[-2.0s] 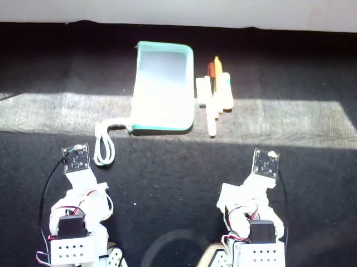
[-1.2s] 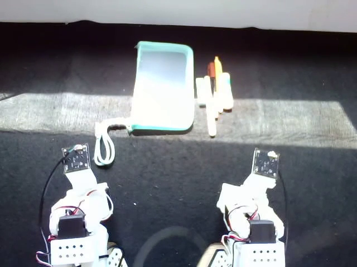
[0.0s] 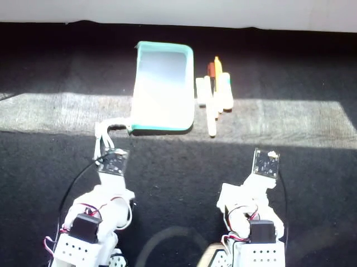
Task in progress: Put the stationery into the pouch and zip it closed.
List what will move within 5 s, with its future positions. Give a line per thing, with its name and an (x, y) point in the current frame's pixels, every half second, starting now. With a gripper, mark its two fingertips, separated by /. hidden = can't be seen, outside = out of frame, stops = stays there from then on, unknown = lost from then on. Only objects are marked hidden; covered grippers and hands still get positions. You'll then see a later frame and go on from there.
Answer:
mesh pouch with mint zipper: (163, 87) (163, 87) (163, 87) (163, 87) (163, 87) (163, 87) (163, 87) (163, 87) (163, 87) (162, 84) (170, 83)
left gripper: (118, 215)/(124, 216) (86, 191)/(103, 189) (53, 167)/(82, 162) (21, 142)/(61, 135) (28, 163)/(63, 155) (29, 179)/(58, 172) (22, 188)/(48, 179) (25, 192)/(54, 184) (25, 192)/(54, 184) (22, 189)/(49, 180) (21, 187)/(46, 178)
right gripper: (230, 210)/(236, 212) (239, 188)/(258, 191) (249, 165)/(281, 169) (258, 142)/(303, 148) (191, 120)/(224, 115) (136, 118)/(159, 103) (109, 139)/(123, 119) (113, 137)/(117, 120) (115, 130)/(118, 123) (127, 96)/(132, 91) (149, 94)/(155, 89)

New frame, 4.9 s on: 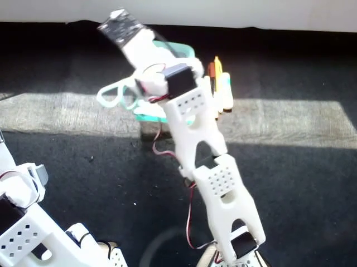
mesh pouch with mint zipper: (170, 82) (173, 85) (174, 85) (175, 86) (175, 86) (175, 86) (177, 86) (176, 85) (168, 85) (159, 84) (160, 81)
left gripper: (21, 187)/(47, 179) (20, 186)/(45, 176) (35, 178)/(62, 171) (49, 171)/(80, 166) (53, 175)/(83, 170) (55, 177)/(86, 174) (55, 177)/(86, 174) (59, 151)/(90, 139) (64, 125)/(98, 110) (71, 104)/(106, 89) (88, 90)/(121, 71)
right gripper: (145, 93)/(151, 88) (165, 98)/(171, 95) (179, 139)/(186, 134) (193, 179)/(201, 174) (176, 166)/(190, 157) (167, 156)/(183, 146) (180, 152)/(187, 148) (176, 132)/(183, 127) (167, 116)/(173, 111) (158, 106)/(165, 101) (163, 99)/(170, 94)

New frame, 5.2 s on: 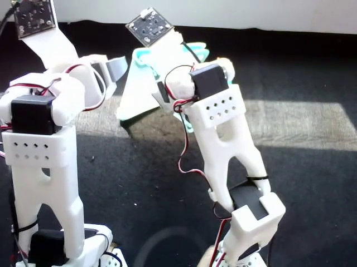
left gripper: (94, 84)/(127, 65) (98, 80)/(133, 52) (110, 81)/(141, 66) (109, 82)/(140, 67) (108, 83)/(138, 69) (107, 85)/(136, 71) (106, 86)/(133, 74) (106, 85)/(134, 71) (106, 83)/(135, 67) (106, 81)/(136, 62) (109, 78)/(139, 60)
right gripper: (166, 96)/(172, 91) (160, 102)/(167, 97) stops

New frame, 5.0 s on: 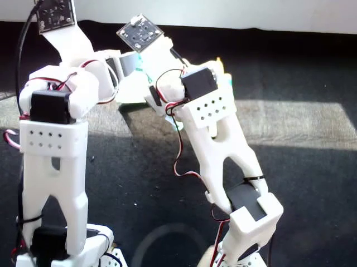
mesh pouch with mint zipper: (156, 82) (154, 81) (151, 81) (150, 89) (149, 97) (150, 96) (154, 89) (148, 90) (139, 97) (131, 105) (130, 108)
left gripper: (109, 78)/(139, 60) (115, 71)/(140, 57) (113, 75)/(124, 71) (110, 76)/(120, 74) (108, 78)/(115, 76) (106, 78)/(112, 77) (105, 77)/(111, 76) (100, 78)/(107, 77) (93, 80)/(100, 80) (87, 83)/(94, 83) (87, 90)/(94, 90)
right gripper: (158, 100)/(165, 95) (158, 100)/(165, 95) (167, 90)/(173, 86) (162, 89)/(169, 84) (157, 87)/(164, 83) (184, 66)/(191, 62) (208, 55)/(214, 52) (214, 55)/(224, 52) (213, 60)/(230, 56) (213, 65)/(235, 60) (215, 88)/(237, 85)

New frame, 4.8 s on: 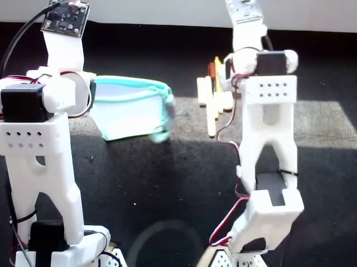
white eraser with blue sleeve: (202, 92) (202, 92) (202, 92) (198, 92) (196, 94) (196, 94) (196, 94) (196, 94) (199, 94) (207, 91) (216, 96)
right gripper: (221, 83)/(244, 81) (208, 93)/(229, 89) (197, 103)/(215, 98) (195, 103)/(210, 99) (194, 92)/(210, 89) (190, 93)/(207, 89) (187, 98)/(205, 92) (187, 101)/(203, 95) (192, 101)/(205, 96) (200, 95)/(212, 93) (208, 100)/(220, 97)

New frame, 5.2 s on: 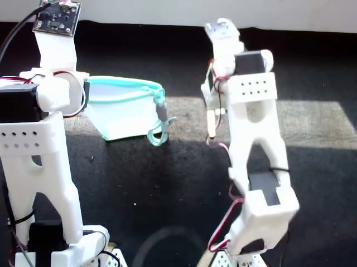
white eraser with blue sleeve: (220, 102) (223, 185) (226, 198) (225, 197) (223, 198) (222, 199) (222, 183) (185, 97) (156, 78) (133, 80) (114, 82)
left gripper: (81, 91)/(88, 90) (81, 91)/(88, 90) (81, 91)/(88, 90) (81, 91)/(88, 90) (81, 91)/(88, 90) (81, 91)/(88, 90) (81, 92)/(88, 91) (80, 95)/(87, 95) (83, 95)/(90, 95) (87, 94)/(93, 94) (90, 93)/(96, 93)
right gripper: (213, 106)/(224, 103) (216, 187)/(228, 184) (217, 200)/(231, 195) (210, 189)/(226, 182) (209, 192)/(224, 185) (212, 192)/(223, 186) (212, 176)/(224, 171) (171, 90)/(189, 84) (142, 73)/(161, 66) (120, 78)/(137, 70) (102, 81)/(118, 73)

